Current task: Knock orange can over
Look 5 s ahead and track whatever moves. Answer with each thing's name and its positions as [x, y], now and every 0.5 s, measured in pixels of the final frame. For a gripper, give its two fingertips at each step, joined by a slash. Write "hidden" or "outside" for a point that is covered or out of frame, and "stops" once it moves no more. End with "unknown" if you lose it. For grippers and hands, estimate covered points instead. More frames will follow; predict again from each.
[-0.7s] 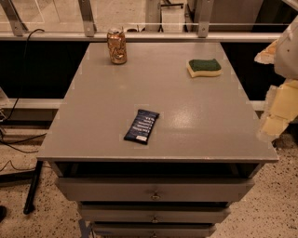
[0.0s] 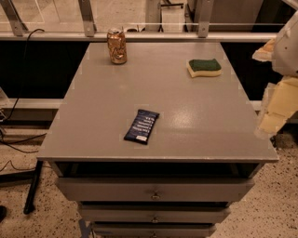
robot gripper: [262, 135]/[254, 57] [218, 110]/[221, 44] [175, 85]/[187, 31] [162, 78]/[181, 28] [154, 74]/[175, 28] [143, 69]/[165, 29] [126, 57]/[146, 28] [116, 51]/[133, 31] [108, 51]/[125, 33] [103, 53]/[120, 36] [106, 50]/[118, 38]

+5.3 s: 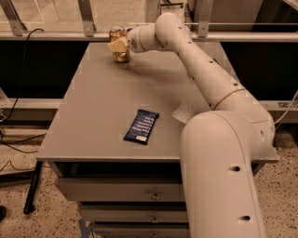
orange can: [119, 45] [130, 40] [142, 40] [150, 47] [148, 57] [140, 62] [130, 62] [122, 69] [116, 73] stops
robot gripper: [109, 47]/[117, 40] [120, 45]/[128, 38] [135, 47]/[142, 39] [143, 56]/[149, 46] [143, 67]/[148, 55] [137, 73]/[141, 60] [127, 74]/[131, 60] [124, 80]/[124, 58] [122, 84]/[119, 48] [142, 72]/[148, 35] [162, 60]/[176, 22]

